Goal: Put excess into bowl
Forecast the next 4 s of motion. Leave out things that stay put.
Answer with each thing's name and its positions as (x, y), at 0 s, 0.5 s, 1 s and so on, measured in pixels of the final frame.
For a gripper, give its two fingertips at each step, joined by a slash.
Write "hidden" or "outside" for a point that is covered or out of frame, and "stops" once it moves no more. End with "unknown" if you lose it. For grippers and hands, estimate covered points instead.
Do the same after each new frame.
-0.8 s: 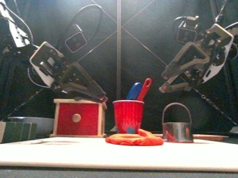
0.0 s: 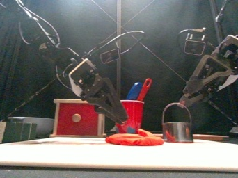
orange play dough scrap: (135, 139) (135, 139) (135, 139) (131, 131) (106, 118) (62, 96) (43, 88) (38, 101) (33, 114)
left gripper: (122, 124)/(128, 119) (130, 137)/(133, 133) (130, 139)/(133, 136) (126, 119)/(128, 116) (108, 93)/(110, 90) (72, 67)/(75, 64) (51, 66)/(54, 63) (44, 84)/(47, 81) (38, 101)/(41, 100)
right gripper: (184, 94)/(179, 104) (185, 93)/(179, 104) (185, 93)/(179, 104) (185, 93)/(179, 104) (185, 93)/(179, 104) (184, 94)/(179, 105) (182, 96)/(178, 106) (181, 99)/(177, 108) (180, 101)/(177, 109)

